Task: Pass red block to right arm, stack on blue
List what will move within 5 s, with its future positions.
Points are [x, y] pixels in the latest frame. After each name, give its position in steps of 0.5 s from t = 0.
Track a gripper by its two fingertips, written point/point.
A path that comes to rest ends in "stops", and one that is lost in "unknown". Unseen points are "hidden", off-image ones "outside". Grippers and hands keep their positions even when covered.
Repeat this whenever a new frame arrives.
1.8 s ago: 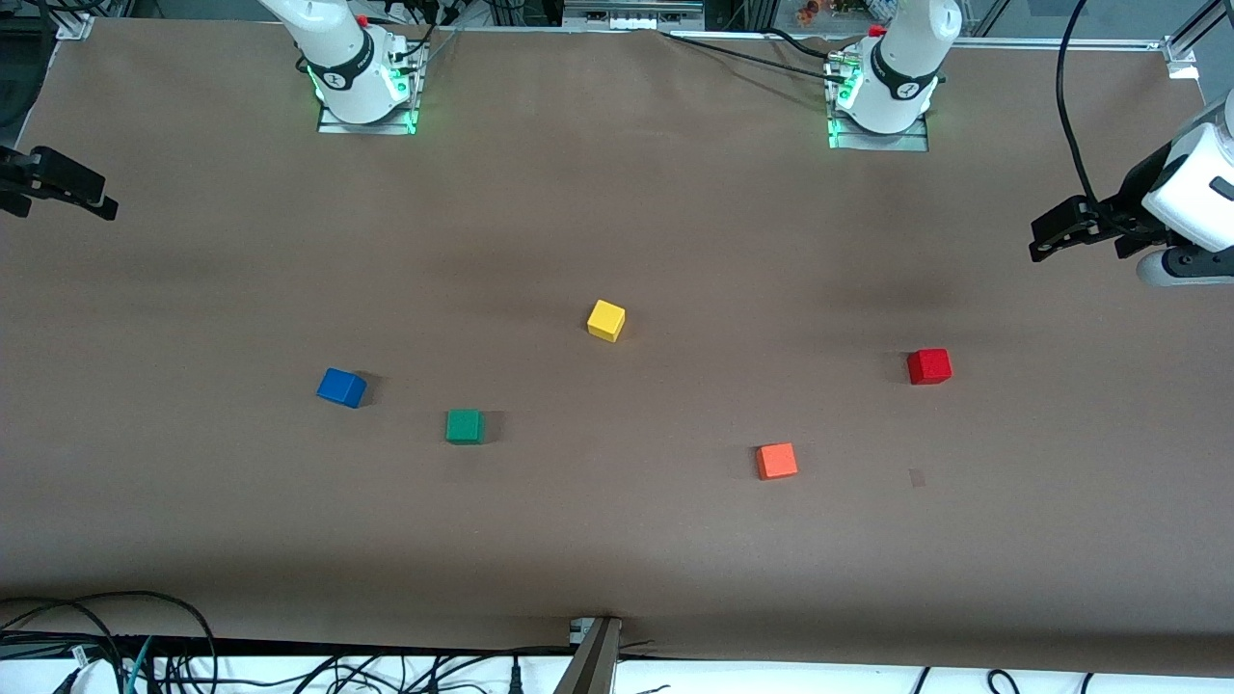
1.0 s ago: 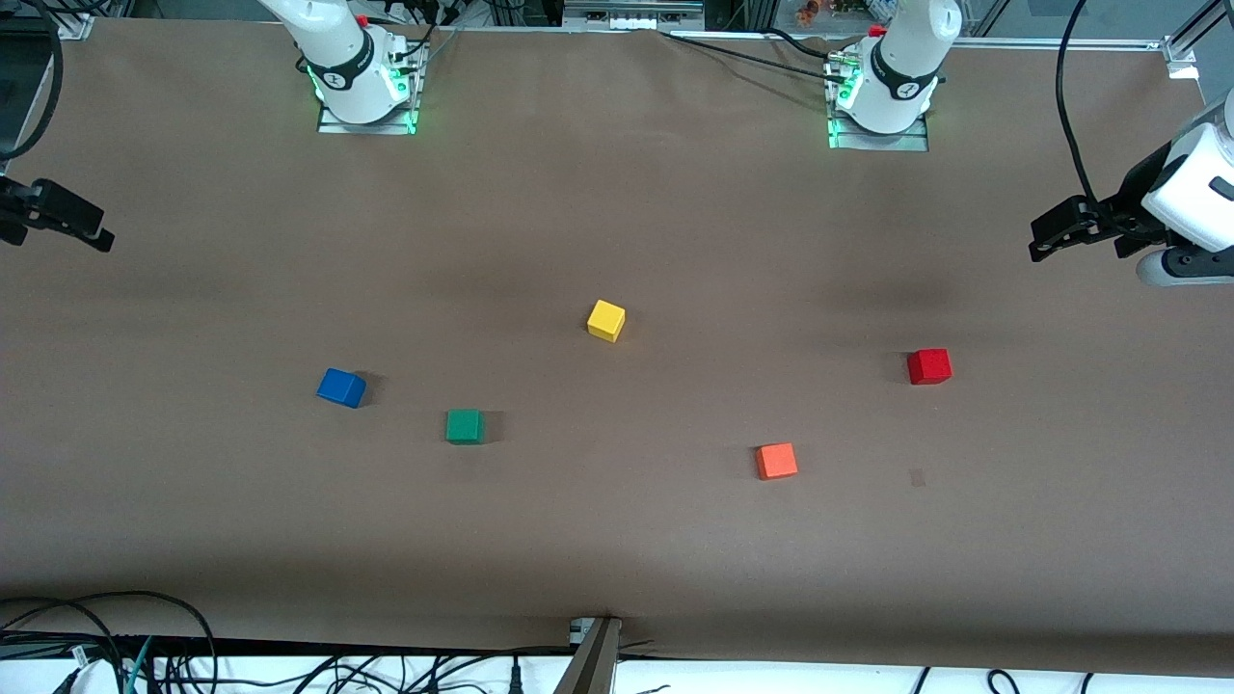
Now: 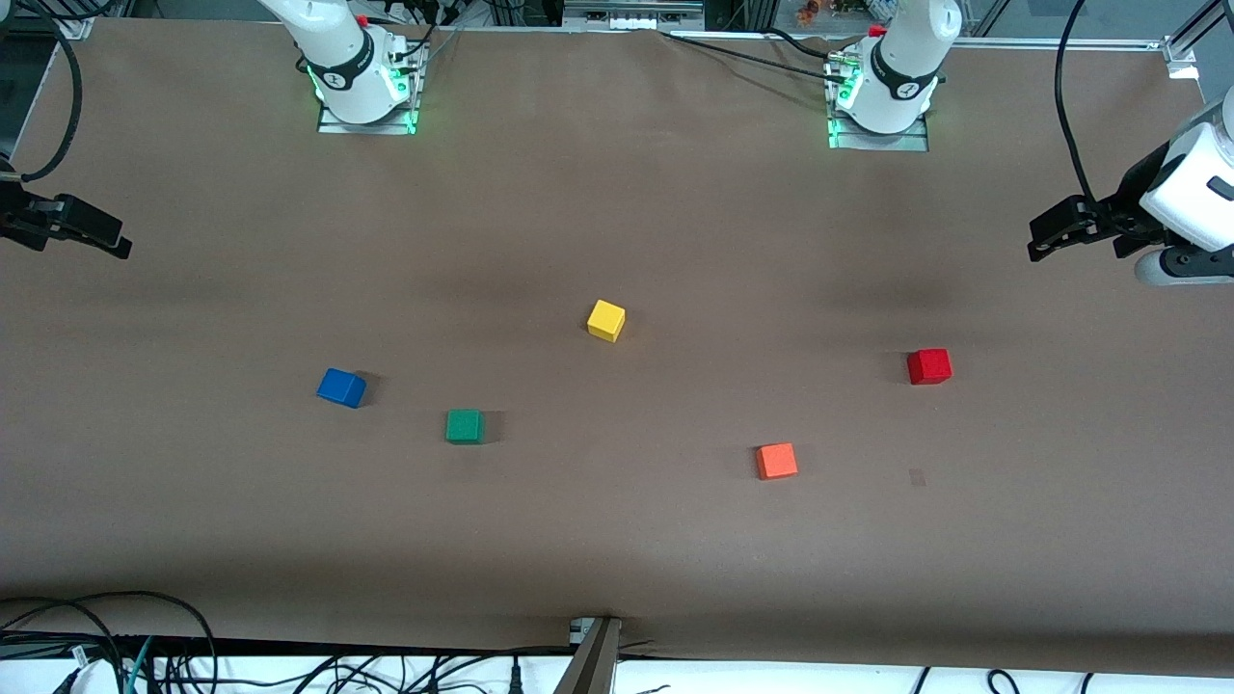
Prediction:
robot's left gripper: [1032, 253]/[1111, 250] [1032, 253]/[1111, 250] [1033, 253]/[1111, 250] [1023, 281]/[1099, 278] [1002, 298]/[1074, 296] [970, 321]/[1036, 319] [941, 356]/[1001, 356] [919, 368]/[971, 367] [909, 363]/[959, 362] [911, 363]/[950, 362] [915, 364]/[945, 364]
robot's right gripper: [47, 244]/[124, 252] [53, 242]/[129, 250] [54, 242]/[130, 250] [55, 241]/[131, 249] [60, 241]/[135, 249] [66, 246]/[140, 253] [73, 259]/[146, 266] [86, 261]/[156, 267] [90, 261]/[159, 267] [103, 264]/[169, 270] [110, 267]/[176, 273]

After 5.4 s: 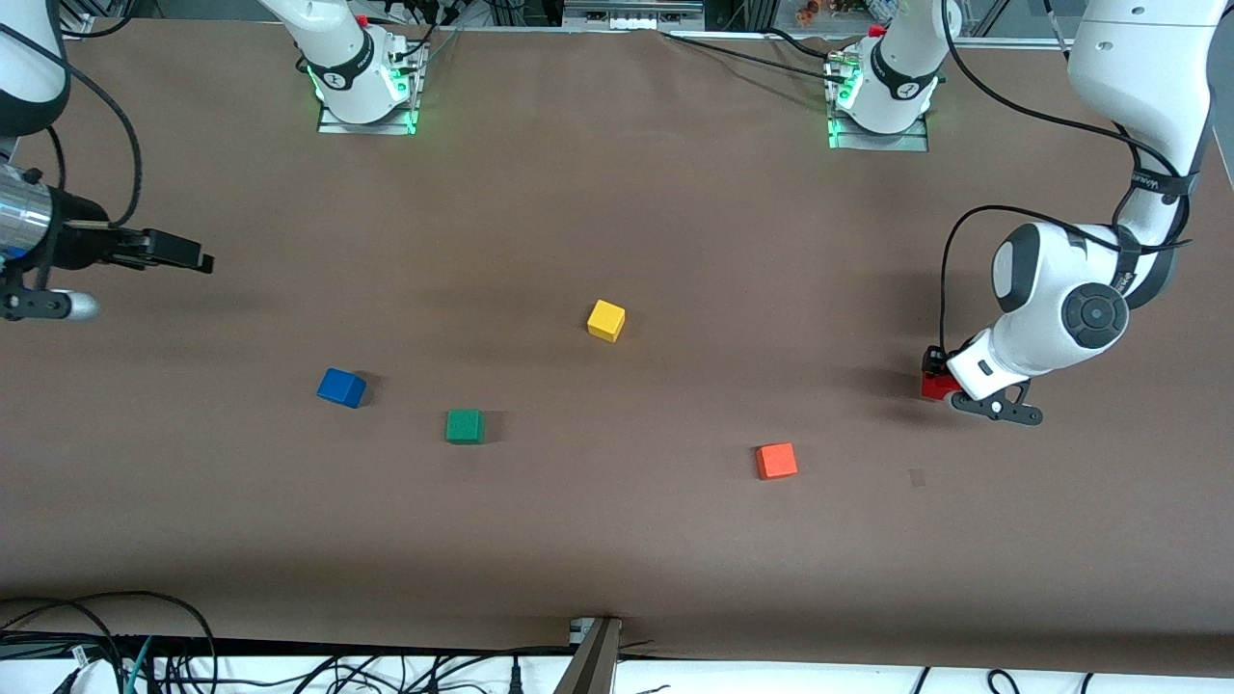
red block: [941, 382] [913, 381] [841, 367] [752, 336] [655, 305] [609, 300] [600, 303] [598, 307] [595, 310] [583, 320] [569, 333]
robot's left gripper: [927, 373]/[957, 380] [905, 366]/[935, 383] [841, 350]/[859, 378] [760, 318]/[764, 354] [665, 284]/[662, 324] [608, 278]/[606, 320] [606, 281]/[605, 322] [603, 284]/[603, 325] [601, 286]/[601, 327] [603, 279]/[604, 337] [633, 286]/[634, 356]
robot's right gripper: [146, 263]/[207, 266] [283, 310]/[321, 313] [391, 351]/[402, 364] [485, 394]/[468, 419] [542, 381]/[531, 396] [572, 325]/[566, 329] [593, 284]/[585, 282] [607, 286]/[592, 289] [615, 290]/[608, 293] [612, 294]/[604, 297] [591, 316]/[585, 319]

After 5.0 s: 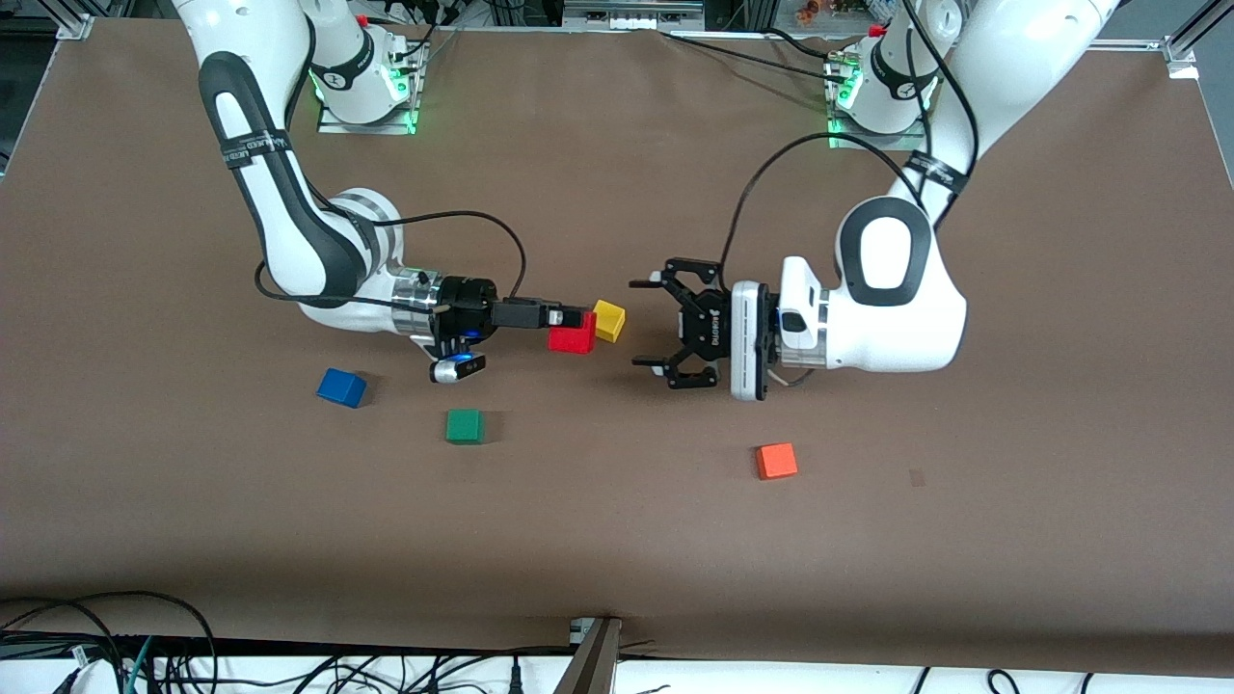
red block: [571, 332] [513, 354] [420, 359] [375, 365] [349, 374] [328, 382] stops
robot's left gripper: [630, 286]/[632, 356] [734, 315]/[737, 382] [892, 325]/[909, 391] [992, 269]/[1039, 329] [1025, 257]/[1084, 312] [1044, 256]/[1109, 307] [1041, 256]/[1109, 305] [1021, 245]/[1097, 277] [1007, 232]/[1083, 246] [1012, 235]/[1088, 248] [1024, 247]/[1103, 258]
robot's right gripper: [593, 315]/[587, 317] [530, 343]/[533, 343] [424, 351]/[442, 348] [300, 372]/[330, 367] [305, 386]/[336, 383] [316, 377]/[347, 374] [316, 375]/[347, 373] [304, 377]/[352, 375] [204, 362]/[266, 363] [93, 279]/[173, 280] [48, 222]/[128, 223]

